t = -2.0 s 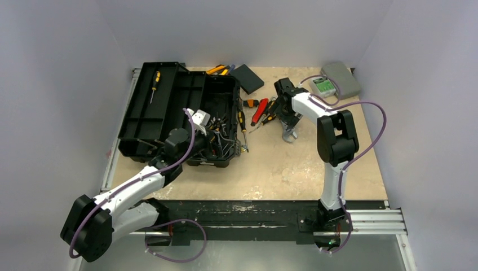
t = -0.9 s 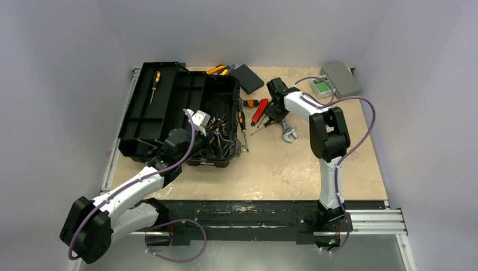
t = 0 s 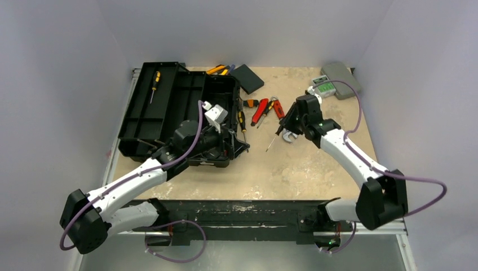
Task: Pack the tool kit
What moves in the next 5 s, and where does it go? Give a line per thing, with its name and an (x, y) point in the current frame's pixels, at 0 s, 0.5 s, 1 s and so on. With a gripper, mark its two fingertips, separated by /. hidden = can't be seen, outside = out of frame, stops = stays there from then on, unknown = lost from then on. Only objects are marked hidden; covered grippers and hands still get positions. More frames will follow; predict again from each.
small yellow-black screwdriver: (276, 136) (270, 136) (261, 138) (252, 140) (232, 127) hidden hidden hidden hidden hidden (177, 112)
robot's left gripper: (234, 132)/(249, 144) (255, 134)/(268, 145) (268, 133)/(275, 138) (264, 132)/(266, 134) (239, 128)/(242, 130) (192, 111)/(196, 111) (176, 100)/(179, 101) (170, 104)/(184, 109) (185, 101)/(210, 107) (206, 118)/(227, 125) (210, 130)/(229, 138)
robot's right gripper: (282, 122)/(287, 125) (273, 120)/(277, 121) (268, 123)/(271, 123) (265, 125)/(272, 125) (265, 126)/(277, 126) (269, 128)/(285, 129) (270, 130)/(285, 131) (270, 129)/(285, 131) (270, 131)/(287, 134) (271, 131)/(289, 136) (270, 136)/(289, 139)

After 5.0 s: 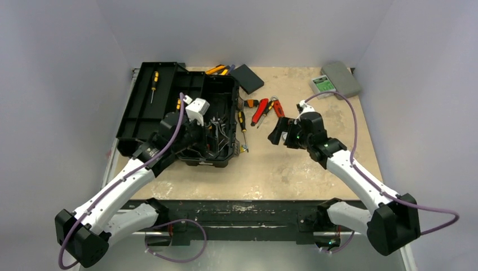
long black-yellow screwdriver: (243, 127) (243, 127) (243, 127) (243, 127) (243, 127) (243, 127) (247, 129) (252, 131) (258, 134) (264, 134) (267, 133)
robot's right gripper: (269, 137)/(288, 140) (255, 144)/(275, 144) (249, 145)/(268, 143) (241, 148)/(260, 145) (239, 149)/(256, 147) (241, 138)/(255, 137) (244, 131)/(255, 131) (243, 125)/(251, 125) (259, 131)/(261, 131) (264, 128)/(267, 128) (267, 129)/(270, 130)

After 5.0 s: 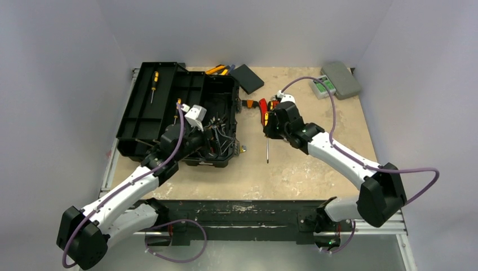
long black-yellow screwdriver: (267, 133) (262, 135) (256, 140) (253, 137) (229, 127) (195, 121) (175, 115) hidden hidden (159, 86) (164, 90)
robot's left gripper: (216, 132)/(232, 139) (235, 126)/(248, 128) (253, 125)/(260, 123) (253, 122)/(256, 122) (230, 112)/(235, 113) (188, 102)/(195, 103) (174, 90)/(181, 92) (152, 81)/(158, 84) (160, 70)/(166, 72) (160, 65)/(166, 66) (156, 70)/(173, 72)
robot's right gripper: (267, 130)/(269, 130) (260, 132)/(263, 132) (253, 135)/(255, 135) (249, 137)/(261, 132) (257, 133)/(277, 129) (270, 145)/(291, 142) stops

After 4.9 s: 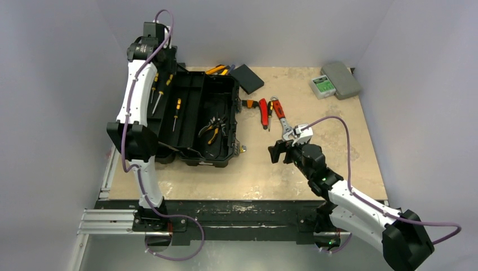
red utility knife: (264, 112) (264, 112) (264, 112) (264, 112) (263, 112) (261, 112) (255, 112) (247, 111) (239, 110) (224, 116) (217, 129)
robot's left gripper: (157, 70)/(171, 72) (161, 71)/(182, 69) (199, 109)/(219, 107) (193, 120)/(213, 121) (192, 119)/(211, 123) (193, 119)/(212, 123) (199, 125)/(216, 128) (183, 123)/(203, 128) (171, 125)/(193, 130) stops
robot's right gripper: (269, 147)/(289, 142) (268, 147)/(288, 142) (262, 121)/(283, 122) (262, 117)/(272, 117) (259, 115)/(269, 115) (261, 116)/(265, 116) (266, 119)/(271, 120) (258, 114)/(263, 115) (238, 114)/(243, 114) (222, 119)/(226, 120) (209, 118)/(221, 120)

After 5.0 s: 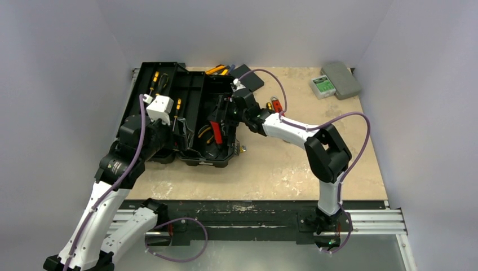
small yellow-black screwdriver: (271, 115) (271, 115) (271, 115) (271, 115) (258, 112) (245, 108) (231, 106) (217, 117) (208, 129) stops
robot's left gripper: (171, 126)/(193, 131) (173, 126)/(194, 132) (182, 128)/(201, 134) (189, 129)/(207, 136) stops
robot's right gripper: (209, 117)/(221, 119) (229, 101)/(243, 102) (259, 104)/(273, 107) (266, 115)/(277, 116) (269, 113)/(273, 113) (265, 104)/(267, 104) (227, 105)/(229, 106) (215, 116)/(217, 117) (210, 112)/(220, 114) (232, 96)/(245, 96) (264, 104)/(285, 104)

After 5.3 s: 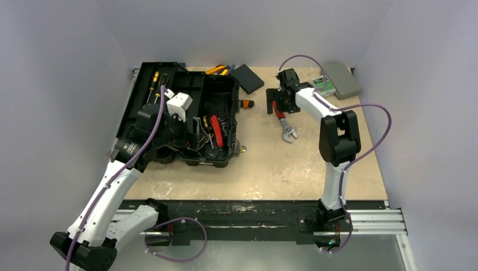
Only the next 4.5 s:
orange and black hex key set: (246, 103) (246, 103) (246, 103) (246, 103) (245, 103) (244, 103) (244, 103) (255, 103) (248, 103) (224, 105)
robot's left gripper: (191, 129)/(209, 137) (191, 130)/(209, 137) (191, 130)/(209, 137) (191, 130)/(209, 137) (191, 130)/(209, 137) (191, 130)/(209, 137) (191, 130)/(209, 137) (191, 130)/(209, 137) (187, 128)/(206, 135) (165, 124)/(188, 127)
robot's right gripper: (270, 113)/(288, 112) (253, 131)/(268, 128) (246, 111)/(263, 108) (250, 101)/(262, 102) (247, 102)/(254, 106) (247, 100)/(252, 105) (247, 102)/(248, 104) (258, 108)/(258, 109) (269, 91)/(270, 92) (230, 101)/(230, 101)

